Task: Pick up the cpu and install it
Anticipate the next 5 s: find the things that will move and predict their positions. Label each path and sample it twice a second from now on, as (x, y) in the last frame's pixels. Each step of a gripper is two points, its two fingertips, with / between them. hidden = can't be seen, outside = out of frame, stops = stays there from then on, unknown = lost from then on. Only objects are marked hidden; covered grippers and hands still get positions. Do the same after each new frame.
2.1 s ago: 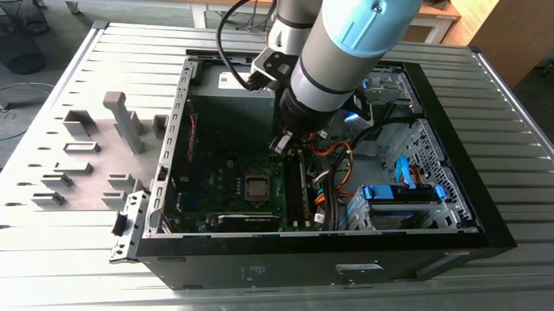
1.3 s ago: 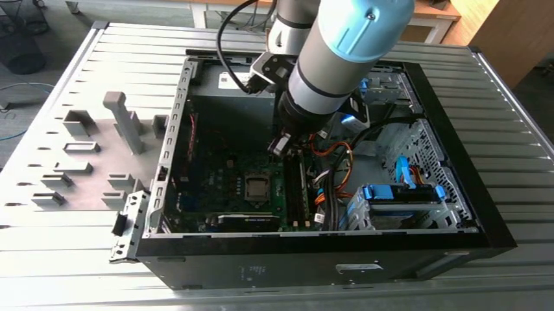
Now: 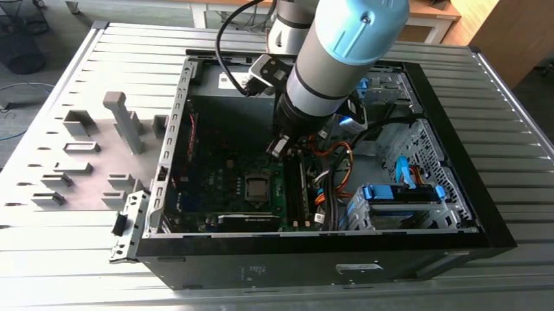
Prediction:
gripper: (283, 150)/(283, 151) (283, 151)/(283, 151) (283, 153)/(283, 153) (283, 155)/(283, 155) (283, 158)/(283, 158) (283, 161)/(282, 161) (282, 165)/(282, 165) (282, 169)/(282, 169) (282, 173)/(282, 173) stops

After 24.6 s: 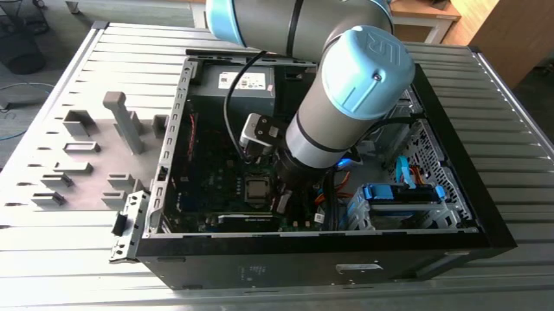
gripper: (277, 200)/(277, 201) (277, 201)/(277, 201) (277, 201)/(277, 201) (277, 201)/(277, 201) (277, 199)/(277, 199) (277, 196)/(277, 196) (277, 195)/(277, 195) (277, 192)/(277, 193) stops

